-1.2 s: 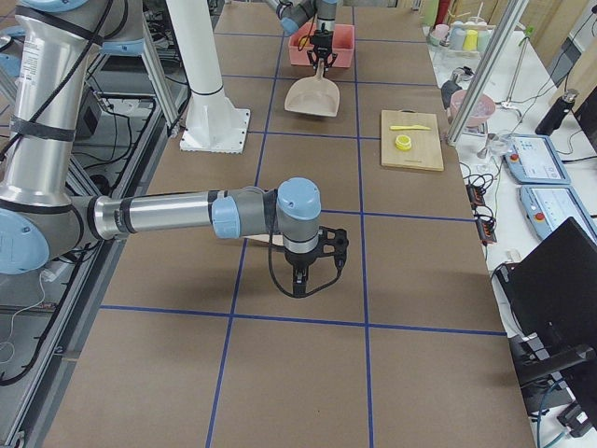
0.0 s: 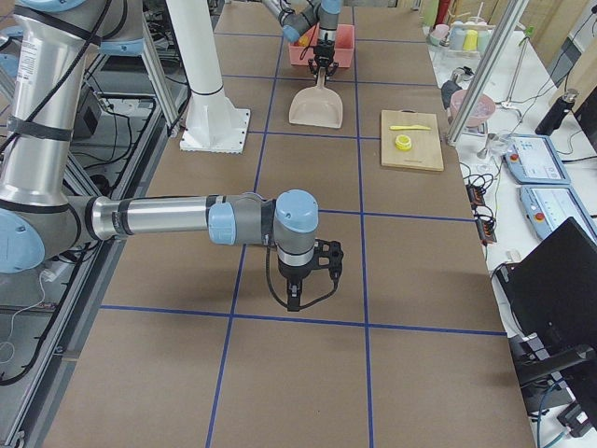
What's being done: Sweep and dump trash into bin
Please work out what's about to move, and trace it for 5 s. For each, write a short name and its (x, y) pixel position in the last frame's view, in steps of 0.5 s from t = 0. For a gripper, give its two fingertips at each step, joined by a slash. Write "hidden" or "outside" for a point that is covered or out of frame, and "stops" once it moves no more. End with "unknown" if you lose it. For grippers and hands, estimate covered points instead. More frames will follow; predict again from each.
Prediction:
robot's left gripper: (323, 87)/(316, 86) (323, 86)/(315, 85) (329, 76)/(311, 75) (339, 51)/(321, 54) (337, 23)/(323, 30) (327, 9)/(321, 17) outside/(321, 7) outside/(314, 4) outside/(315, 2) outside outside
robot's right gripper: (295, 276)/(294, 307) (291, 281)/(291, 313) (292, 282)/(292, 314) (299, 279)/(300, 311) (315, 281)/(317, 313) (318, 282)/(320, 314) (318, 283)/(320, 315) (319, 276)/(321, 308) (320, 273)/(321, 305) (327, 275)/(327, 307) (327, 275)/(328, 307)

